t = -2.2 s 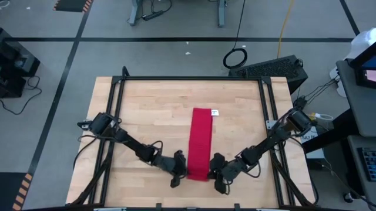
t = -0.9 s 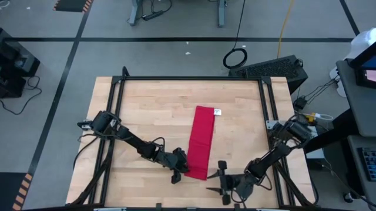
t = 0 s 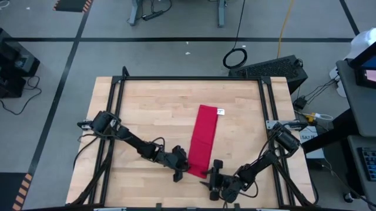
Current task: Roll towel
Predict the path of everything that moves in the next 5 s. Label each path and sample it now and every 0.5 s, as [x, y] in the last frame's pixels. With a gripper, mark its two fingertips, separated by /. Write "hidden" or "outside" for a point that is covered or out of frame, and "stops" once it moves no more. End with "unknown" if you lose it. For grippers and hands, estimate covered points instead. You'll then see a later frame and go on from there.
robot's left gripper: [191, 167]/[191, 168] [184, 164]/[183, 173] [187, 171]/[185, 180] [189, 170]/[186, 179] [188, 171]/[188, 172] [188, 172]/[188, 172] [189, 170]/[189, 171] [188, 171]/[188, 172] [184, 170]/[184, 173] [184, 172]/[183, 178] [184, 172]/[183, 179]

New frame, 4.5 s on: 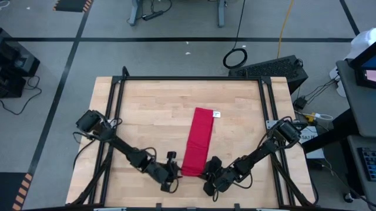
robot's left gripper: [184, 172]/[183, 178] [184, 172]/[183, 179] [186, 170]/[185, 175] [186, 172]/[186, 172] [186, 169]/[186, 170] [186, 169]/[186, 169] [186, 169]/[186, 169] [188, 167]/[187, 172] [184, 165]/[181, 172] [185, 169]/[182, 176] [186, 166]/[183, 173]
robot's right gripper: [199, 175]/[199, 175] [199, 175]/[199, 175] [198, 175]/[198, 174] [198, 176]/[199, 175] [200, 185]/[200, 178] [197, 178]/[198, 171] [198, 176]/[199, 169] stops

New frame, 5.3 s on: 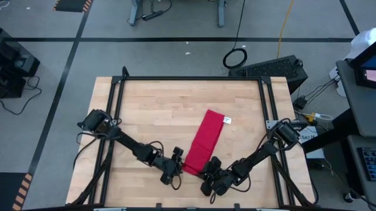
robot's right gripper: [198, 174]/[199, 174] [197, 175]/[198, 174] [200, 182]/[200, 175] [199, 179]/[200, 171] [197, 176]/[198, 168] [195, 176]/[196, 169] [196, 176]/[197, 170] [197, 175]/[197, 169] [198, 172]/[199, 168] stops

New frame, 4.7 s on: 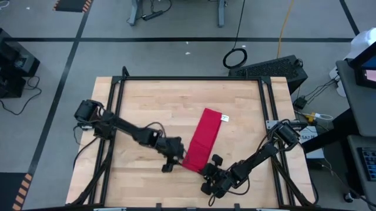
robot's left gripper: [184, 160]/[182, 166] [186, 166]/[183, 172] [187, 163]/[184, 169] [186, 164]/[186, 165] [183, 169]/[183, 169] [184, 166]/[183, 166] [183, 166]/[183, 166] [184, 166]/[184, 166] [186, 160]/[185, 164] [184, 163]/[182, 168] [184, 164]/[182, 169]

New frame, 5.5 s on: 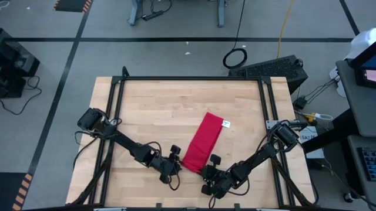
robot's left gripper: [184, 163]/[182, 169] [186, 162]/[184, 167] [184, 165]/[184, 165] [178, 170]/[178, 170] [179, 169]/[179, 170] [179, 169]/[179, 169] [179, 169]/[179, 169] [181, 161]/[180, 165] [180, 168]/[178, 173] [181, 166]/[180, 171] [183, 165]/[181, 170]
robot's right gripper: [199, 172]/[199, 171] [199, 172]/[199, 171] [199, 174]/[200, 171] [200, 180]/[201, 173] [195, 183]/[195, 175] [193, 180]/[194, 173] [194, 179]/[195, 172] [195, 176]/[196, 173] [196, 178]/[197, 176] stops

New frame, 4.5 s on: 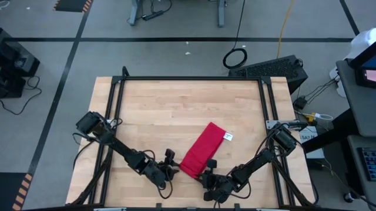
robot's left gripper: [181, 166]/[180, 171] [183, 165]/[181, 170] [183, 165]/[181, 168] [181, 170]/[180, 171] [181, 167]/[181, 167] [181, 167]/[181, 168] [182, 166]/[182, 167] [183, 157]/[182, 163] [186, 161]/[184, 167] [188, 162]/[185, 168] [188, 165]/[187, 166]
robot's right gripper: [197, 179]/[197, 176] [197, 179]/[197, 176] [196, 179]/[196, 177] [199, 186]/[199, 178] [196, 183]/[198, 176] [194, 181]/[196, 174] [196, 179]/[197, 173] [196, 180]/[198, 173] stops

